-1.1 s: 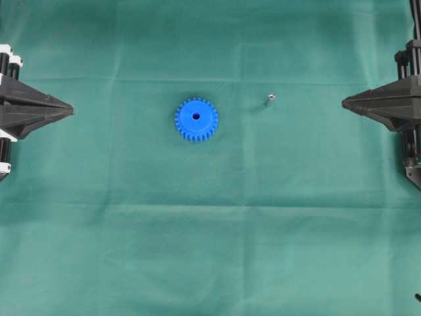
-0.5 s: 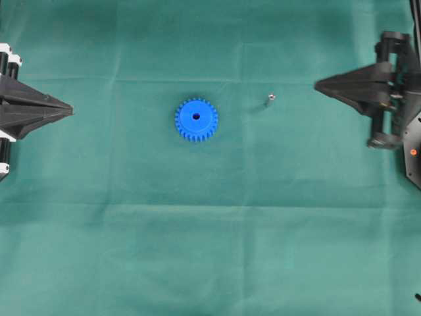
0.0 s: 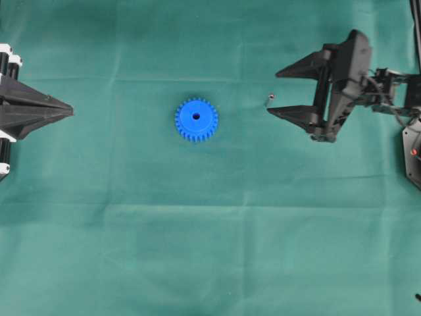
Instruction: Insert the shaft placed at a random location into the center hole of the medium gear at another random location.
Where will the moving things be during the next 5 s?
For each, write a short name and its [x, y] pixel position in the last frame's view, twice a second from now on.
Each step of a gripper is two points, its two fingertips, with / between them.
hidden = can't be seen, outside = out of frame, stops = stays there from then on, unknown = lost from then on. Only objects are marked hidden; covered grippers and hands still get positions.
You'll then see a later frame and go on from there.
small metal shaft: [270, 101] [270, 101] [270, 101] [271, 95] [270, 89] [243, 94] [200, 105] [192, 109] stops
robot's right gripper: [266, 110]/[274, 72] [262, 114]/[271, 81] [265, 100]/[267, 93] [265, 97]/[267, 92] [269, 86]/[270, 80] [233, 91]/[234, 85] [184, 104]/[184, 98] [185, 107]/[186, 102] [183, 108]/[184, 102] [188, 106]/[189, 100] [189, 109]/[190, 103]

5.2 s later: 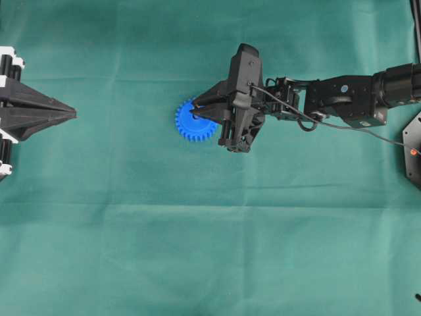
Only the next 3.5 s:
robot's right gripper: [189, 109]/[190, 103] [191, 115]/[192, 110] [191, 118]/[192, 112] [189, 118]/[190, 112] [185, 136]/[191, 99] [183, 126]/[189, 90] [190, 121]/[196, 82] [225, 122]/[231, 83]

